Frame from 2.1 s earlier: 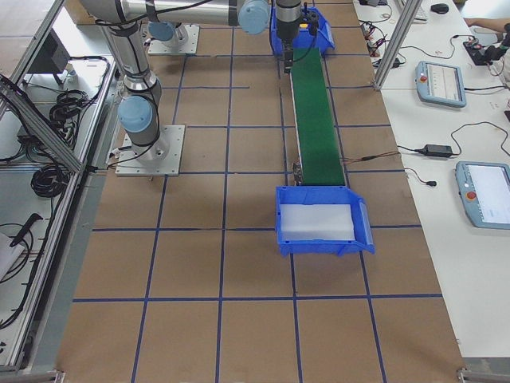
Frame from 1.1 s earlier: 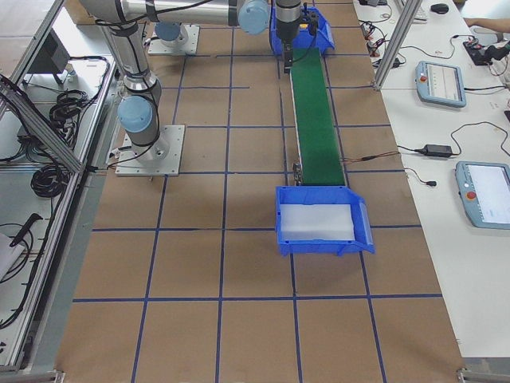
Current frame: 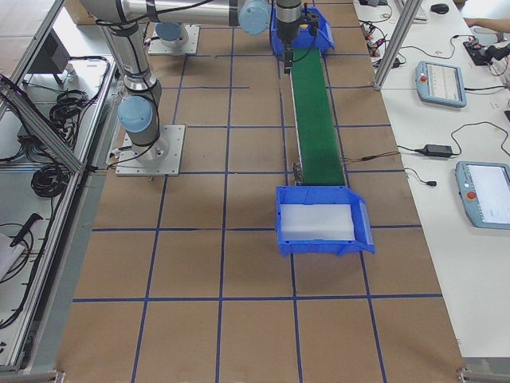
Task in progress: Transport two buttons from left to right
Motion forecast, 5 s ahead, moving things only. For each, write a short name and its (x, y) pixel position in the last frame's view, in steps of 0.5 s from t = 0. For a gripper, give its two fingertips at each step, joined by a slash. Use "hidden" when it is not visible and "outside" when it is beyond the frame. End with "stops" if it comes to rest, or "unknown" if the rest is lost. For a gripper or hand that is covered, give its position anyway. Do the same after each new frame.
right gripper: outside outside outside outside outside outside outside (311, 35)/(311, 30) (314, 45)/(314, 40) (316, 49)/(316, 44) (315, 52)/(315, 46)

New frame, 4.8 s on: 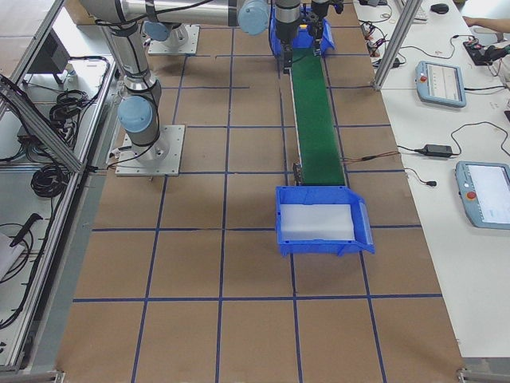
red push button: (317, 49) (311, 49) (309, 51) (308, 52) (308, 53) (309, 54) (309, 56) (309, 57) (310, 59) stops
right gripper: (317, 52)/(317, 46) (311, 52)/(311, 46) (309, 53)/(309, 47) (309, 51)/(309, 46) (311, 41)/(311, 36) (312, 35)/(312, 30) (312, 31)/(311, 26) (308, 28)/(307, 23) stops

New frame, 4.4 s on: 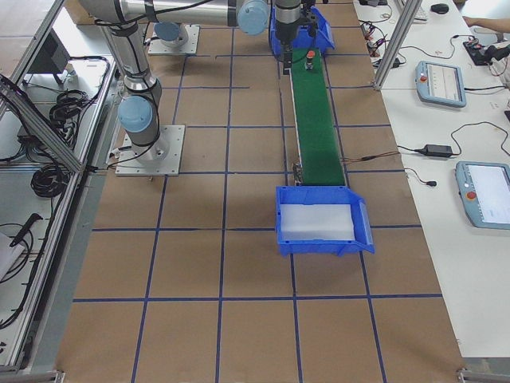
red push button: (310, 60) (310, 62) (311, 64) (311, 65) (311, 67) (311, 69) (312, 71) (312, 73) (312, 75) stops
yellow push button: (304, 26) (304, 28) (304, 29) (304, 30) (307, 36) (309, 42) (311, 46) stops
right gripper: (304, 28)/(304, 23) (304, 30)/(304, 25) (304, 31)/(304, 26) (304, 33)/(304, 28) (307, 39)/(307, 34) (309, 45)/(309, 39) (311, 48)/(311, 43) (310, 49)/(310, 43) (309, 49)/(309, 44) outside outside

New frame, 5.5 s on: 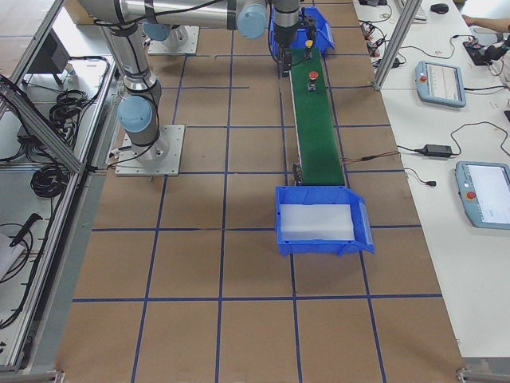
red push button: (312, 81) (313, 83) (313, 85) (314, 87) (314, 89) (314, 92) (315, 94) (315, 97) (316, 99) hidden hidden
left gripper: (285, 77)/(285, 69) (285, 77)/(285, 69) (285, 77)/(285, 69) (285, 77)/(285, 69) (295, 88)/(295, 79) (310, 104)/(309, 94) (324, 119)/(324, 108) (330, 127)/(326, 115) (330, 128)/(320, 116) (329, 126)/(309, 114) (330, 126)/(307, 117)

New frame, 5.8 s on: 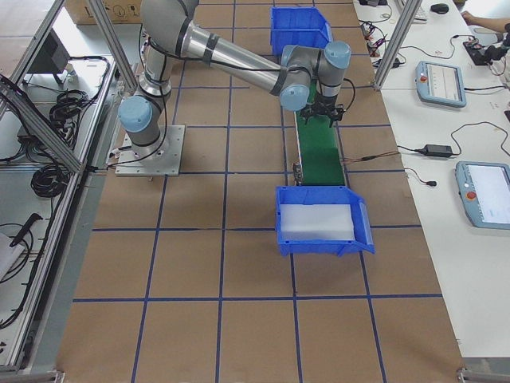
red push button: hidden (317, 110) (317, 113) (317, 115) (318, 118) (318, 120) (318, 122) (319, 125) (320, 128) (320, 130) (321, 133)
left gripper: (331, 126)/(306, 124) (331, 126)/(306, 124) (331, 126)/(306, 124) (331, 126)/(306, 124) (331, 126)/(307, 124) (332, 127)/(308, 126) (333, 129)/(309, 130) (334, 131)/(311, 134) (334, 132)/(311, 134) (331, 132)/(313, 135) (329, 133)/(315, 136)

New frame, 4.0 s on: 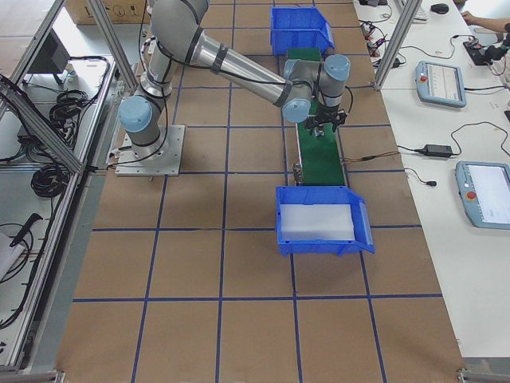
red push button: (320, 128) (320, 130) (321, 133) (322, 136) (330, 131) (331, 159) (330, 186) (330, 211) (323, 227) (320, 231) (319, 231)
yellow push button: hidden hidden hidden hidden (317, 98) hidden hidden (318, 105) (319, 108) (319, 110) (319, 112)
left gripper: (334, 132)/(311, 134) (332, 132)/(313, 135) (329, 133)/(315, 136) (327, 134)/(317, 136) (335, 130)/(324, 132) (337, 158)/(325, 159) (337, 186)/(325, 187) (336, 211)/(324, 213) (328, 228)/(317, 229) (329, 230)/(311, 232) (332, 229)/(306, 232)

